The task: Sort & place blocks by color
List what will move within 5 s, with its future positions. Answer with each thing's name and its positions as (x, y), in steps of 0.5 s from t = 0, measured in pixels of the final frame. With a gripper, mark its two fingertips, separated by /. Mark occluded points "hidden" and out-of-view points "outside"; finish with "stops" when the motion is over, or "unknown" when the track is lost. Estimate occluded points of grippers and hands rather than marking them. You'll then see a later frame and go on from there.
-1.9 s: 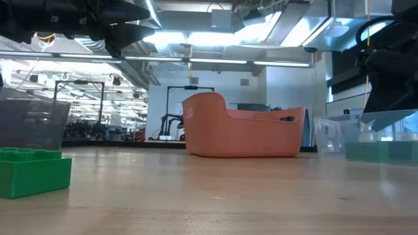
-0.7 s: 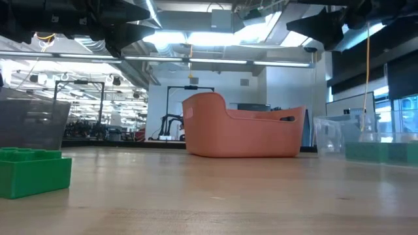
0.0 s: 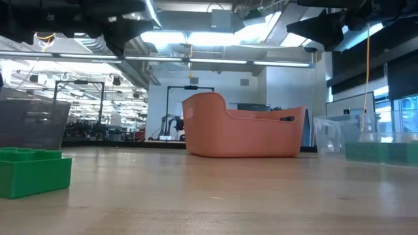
robot's left gripper: (154, 24)/(147, 7) (152, 20)/(142, 2) (149, 15)/outside (149, 13)/outside (150, 15)/outside (150, 15)/outside (149, 15)/outside outside outside (111, 12)/outside (103, 38)/outside

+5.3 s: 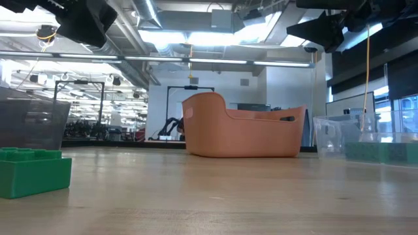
green toy block: (31, 172) (31, 172) (31, 172) (31, 172) (31, 172) (32, 172) (32, 170) (31, 164) (92, 69) (152, 8) (155, 14)
robot's left gripper: (102, 40)/outside (101, 40)/outside (102, 41)/(26, 1) (91, 54)/(4, 32) (58, 142)/outside (72, 160)/outside (67, 172)/outside (54, 180)/outside (83, 78)/(54, 66) (159, 11)/(152, 4) (158, 30)/(155, 21)

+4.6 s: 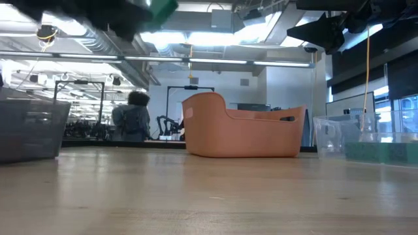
green toy block: (158, 9) (154, 15) (152, 16) (188, 23) (212, 27) (219, 28) (226, 48) (301, 55) (375, 97) (395, 110) (396, 123)
robot's left gripper: (160, 21)/(154, 14) (157, 29)/(154, 19) (154, 26)/(151, 17) (186, 31)/(184, 22) (219, 45)/(219, 40) (219, 41)/(218, 36) (212, 47)/(214, 40) (167, 34)/(163, 20) (156, 33)/(151, 16) stops
robot's right gripper: (295, 6)/(286, 33) (295, 7)/(286, 32) (295, 6)/(286, 32) (273, 3)/(264, 30) (224, 21)/(227, 39) (215, 20)/(218, 35) (222, 40)/(223, 45) (293, 46)/(295, 47) (383, 102)/(382, 102) (394, 107)/(389, 108) (399, 93)/(387, 100)

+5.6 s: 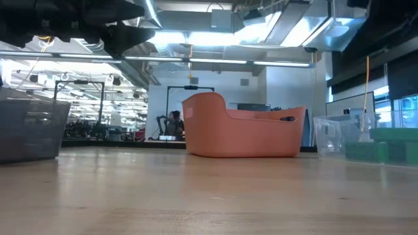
robot's left gripper: (156, 32)/(146, 12) (150, 19)/outside (150, 18)/outside (150, 18)/outside (150, 18)/outside (150, 18)/outside (150, 18)/outside (146, 21)/outside (115, 36)/(114, 34) (110, 47)/(110, 47) (107, 45)/(106, 45)
robot's right gripper: (345, 52)/(340, 63) (323, 4)/(311, 29) (327, 7)/(311, 32) outside/(310, 25) outside/(310, 25) outside/(310, 23) outside/(310, 22) outside/(310, 22) outside/(310, 25) (312, 24)/(309, 38) (336, 39)/(336, 39)

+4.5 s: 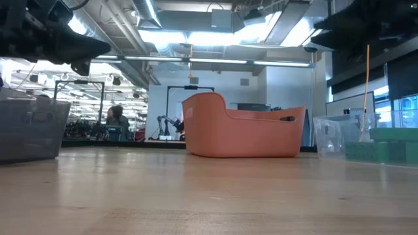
robot's right gripper: (312, 24)/(309, 38) (336, 39)/(336, 39) (334, 45)/(334, 45) (333, 52)/(332, 52) stops

